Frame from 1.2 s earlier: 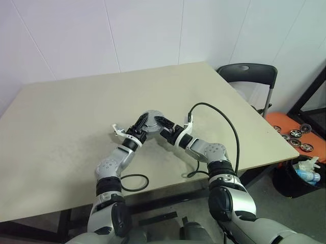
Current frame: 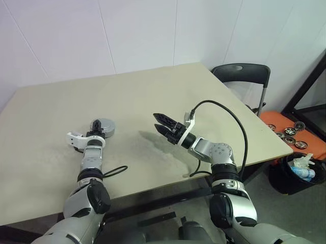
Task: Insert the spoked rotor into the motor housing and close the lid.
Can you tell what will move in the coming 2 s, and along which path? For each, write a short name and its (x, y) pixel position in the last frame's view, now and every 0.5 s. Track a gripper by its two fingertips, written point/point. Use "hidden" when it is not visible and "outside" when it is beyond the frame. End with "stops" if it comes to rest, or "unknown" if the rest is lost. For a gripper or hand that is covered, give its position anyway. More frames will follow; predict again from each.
round silver motor housing: (102, 128) (99, 130) (91, 134) (90, 134) (98, 130)
left gripper: (97, 120)/(99, 131) (94, 119)/(94, 133) (84, 123)/(83, 138) (75, 125)/(68, 139) (81, 112)/(65, 122)
right gripper: (153, 114)/(154, 125) (153, 116)/(154, 126) (153, 117)/(154, 127) (151, 120)/(153, 129) (144, 127)/(148, 132)

